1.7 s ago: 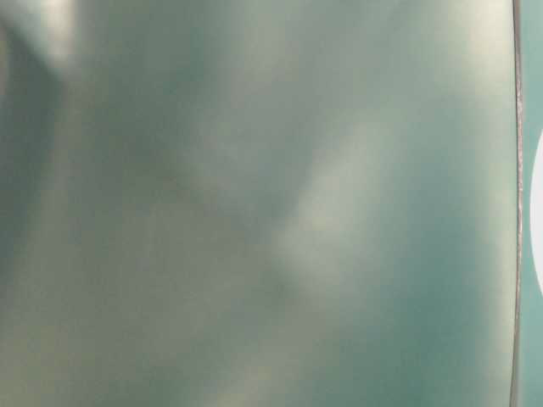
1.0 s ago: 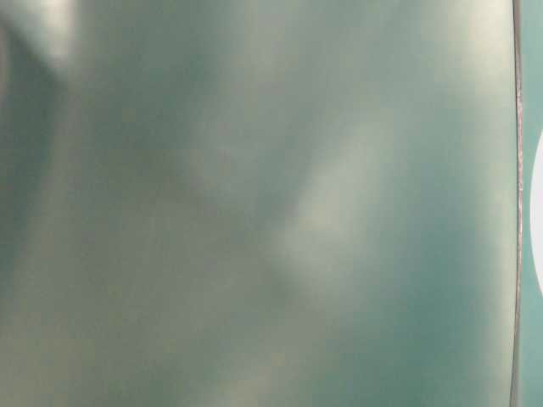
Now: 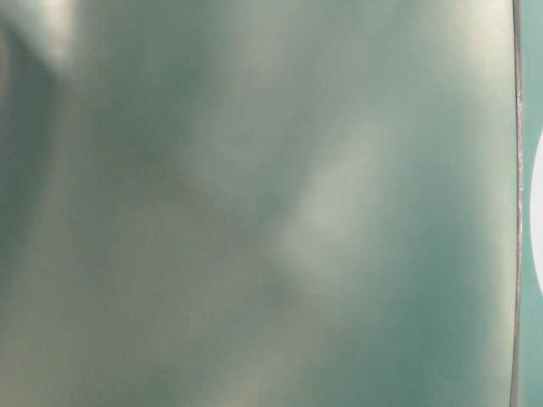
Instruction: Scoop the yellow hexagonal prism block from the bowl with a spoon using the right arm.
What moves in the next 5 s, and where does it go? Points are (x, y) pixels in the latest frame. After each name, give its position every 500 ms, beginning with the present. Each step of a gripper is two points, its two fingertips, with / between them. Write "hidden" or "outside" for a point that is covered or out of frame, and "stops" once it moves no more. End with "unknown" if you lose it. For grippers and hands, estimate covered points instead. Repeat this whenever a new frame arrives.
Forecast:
red plastic spoon: hidden hidden (504, 92) (513, 109) (526, 116) (540, 97) hidden hidden (531, 204) (515, 171) (535, 114)
black robot gripper: outside outside (452, 27)/(458, 19) (459, 63)/(464, 56) (485, 95)/(488, 88) (532, 97)/(533, 91) (541, 112)/(541, 106) (541, 161)/(541, 154) (508, 192)/(512, 185) (460, 137)/(464, 130) (516, 107)/(518, 101)

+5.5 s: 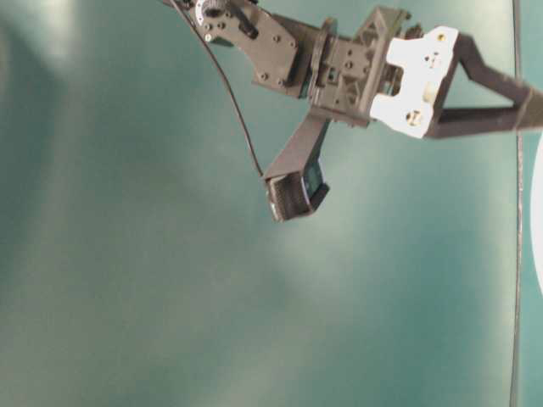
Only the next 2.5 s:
red plastic spoon: hidden hidden (540, 204) (533, 226) (500, 243) (369, 217)
yellow hexagonal block: hidden hidden hidden hidden (510, 296) (365, 242)
black robot gripper: (541, 118)/(541, 112) (541, 164)/(541, 158) (532, 203)/(536, 196) (510, 212)/(514, 205) (462, 207)/(467, 200) (343, 159)/(351, 154)

